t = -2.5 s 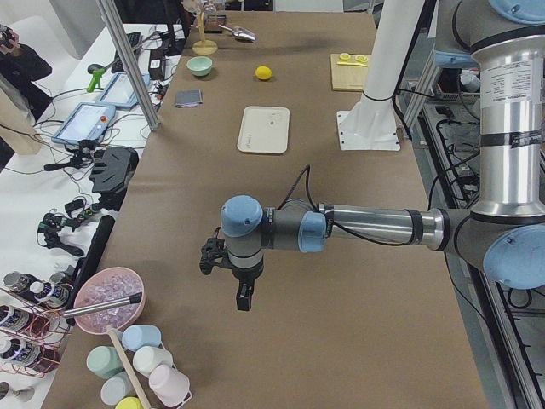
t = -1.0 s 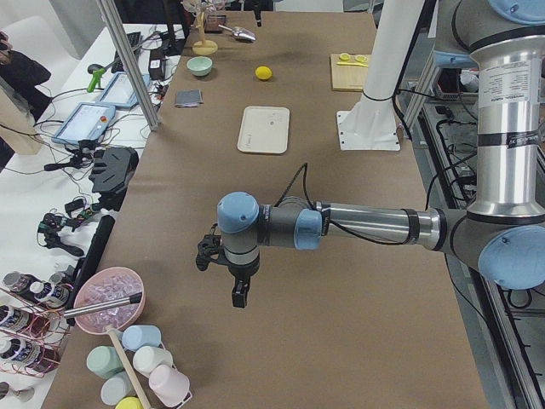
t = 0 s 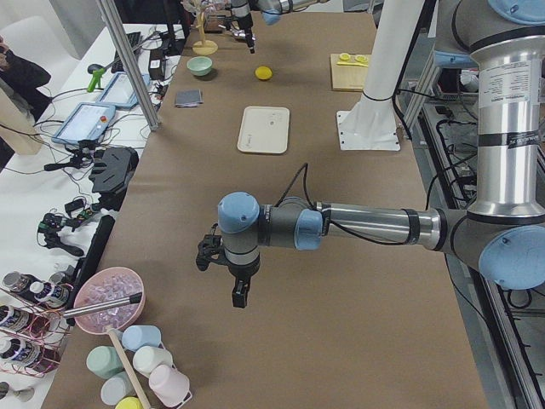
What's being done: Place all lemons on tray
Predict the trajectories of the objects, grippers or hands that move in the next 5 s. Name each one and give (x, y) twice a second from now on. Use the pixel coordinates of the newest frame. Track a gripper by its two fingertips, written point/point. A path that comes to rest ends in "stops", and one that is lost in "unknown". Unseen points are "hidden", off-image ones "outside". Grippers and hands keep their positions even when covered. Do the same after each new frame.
yellow lemon: (264, 73) (264, 73) (264, 73) (264, 73) (264, 73) (260, 75) (256, 77) (254, 83) (255, 94) (258, 99) (262, 103)
green lemon: hidden hidden hidden (244, 212) (244, 212) (244, 212) (244, 212) (244, 211) (248, 201) (255, 174) (262, 147)
left gripper: (239, 307)/(242, 297) (235, 282)/(237, 273) (231, 257)/(232, 249) (227, 232)/(227, 224) (227, 223)/(227, 214) (230, 222)/(231, 214) (234, 224)/(235, 215) (237, 221)/(238, 213) (242, 208)/(244, 200) (251, 181)/(253, 173) (259, 153)/(261, 146)
right gripper: (253, 54)/(252, 49) (255, 60)/(255, 56) (257, 67)/(258, 63) (259, 74)/(261, 70) (261, 76)/(263, 71) (258, 77)/(259, 73) (254, 79)/(255, 74) (252, 85)/(253, 80) (254, 95)/(255, 90) (257, 101)/(258, 95) (259, 106)/(261, 100)

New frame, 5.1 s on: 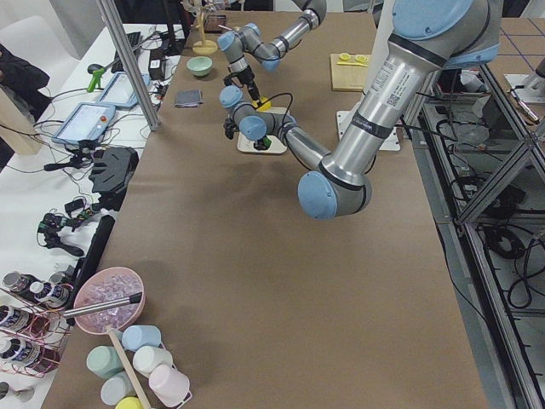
green lemon: (263, 143) (270, 135) (276, 128) (271, 133) stops
left gripper: (261, 150)/(262, 142) (269, 141)/(270, 134) (276, 133)/(277, 126) (271, 138)/(272, 130) (253, 150)/(254, 142) (235, 162)/(237, 154) (219, 185)/(222, 176) (208, 240)/(213, 229) (213, 262)/(218, 250) (219, 279)/(224, 267) (234, 301)/(237, 290)
right gripper: (260, 107)/(261, 101) (253, 98)/(255, 93) (246, 88)/(248, 84) (244, 71)/(244, 67) (253, 53)/(253, 50) (262, 35)/(262, 32) (268, 22)/(269, 20) outside outside outside outside

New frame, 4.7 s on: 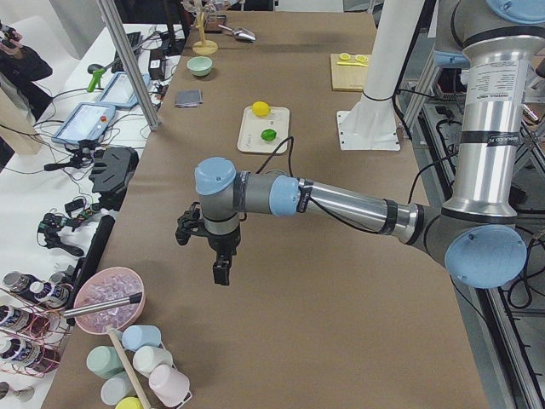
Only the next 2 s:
left gripper: (221, 285)/(227, 273) (239, 308)/(242, 298) (241, 313)/(244, 302) (240, 315)/(244, 305) (240, 318)/(244, 307)

